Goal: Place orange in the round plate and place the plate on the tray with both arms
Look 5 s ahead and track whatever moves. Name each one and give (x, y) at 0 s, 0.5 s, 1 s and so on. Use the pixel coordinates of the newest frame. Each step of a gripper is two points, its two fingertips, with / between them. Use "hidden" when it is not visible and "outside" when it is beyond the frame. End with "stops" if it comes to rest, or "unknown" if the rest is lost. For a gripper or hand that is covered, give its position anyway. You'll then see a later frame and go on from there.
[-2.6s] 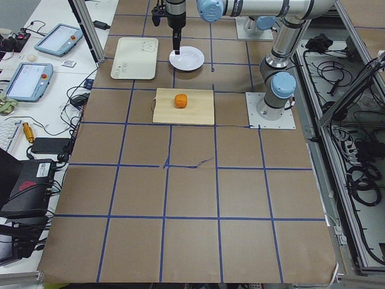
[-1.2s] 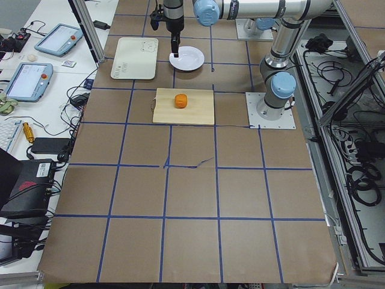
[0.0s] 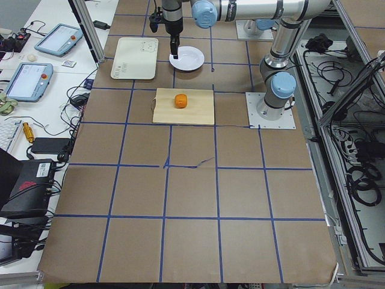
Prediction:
orange: (181, 101) (181, 101) (181, 101) (181, 101) (181, 101) (181, 101) (178, 99) (174, 87) (172, 67) (174, 57) (178, 56)
robot's left gripper: (177, 59)/(178, 46) (178, 64)/(179, 51) (178, 78)/(178, 64) (182, 91)/(181, 78) (181, 103)/(180, 90) (180, 107)/(179, 95) (179, 107)/(179, 97) (170, 95)/(169, 85) (170, 69)/(166, 60) (174, 59)/(170, 50) (178, 60)/(175, 50)

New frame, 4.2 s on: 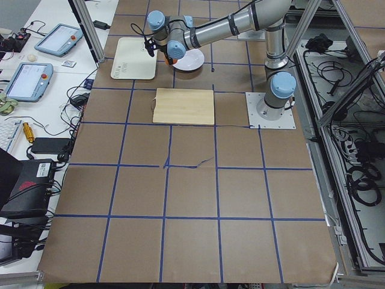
orange: (171, 58) (176, 56) (179, 57) (180, 58) (180, 59) (180, 59) (180, 59) (180, 59) (180, 58) (180, 58) (166, 53)
white round plate: (186, 58) (186, 58) (186, 58) (186, 58) (186, 58) (186, 58) (186, 58) (186, 58) (186, 58) (186, 58) (172, 52)
robot's left gripper: (172, 63)/(168, 53) (176, 59)/(173, 49) (176, 62)/(172, 50) (158, 71)/(156, 59) (157, 86)/(154, 73) (162, 84)/(158, 71) (162, 83)/(159, 71) (162, 83)/(159, 71) stops
robot's right gripper: outside outside outside outside (172, 17)/(173, 12) (182, 39)/(183, 36) (186, 49)/(188, 46) (188, 53)/(190, 50) (189, 54)/(191, 53) (188, 52)/(189, 52) (177, 44)/(177, 43)

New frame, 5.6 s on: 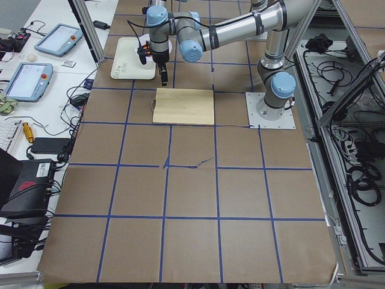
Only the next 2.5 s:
orange: (149, 48) (143, 51) (137, 54) (132, 56) stops
white round plate: (155, 46) (148, 50) (142, 55) (137, 58) stops
robot's right gripper: (157, 42)/(157, 42) (144, 47)/(144, 47) (140, 48)/(142, 47) (133, 37)/(138, 36) (143, 10)/(146, 6) outside

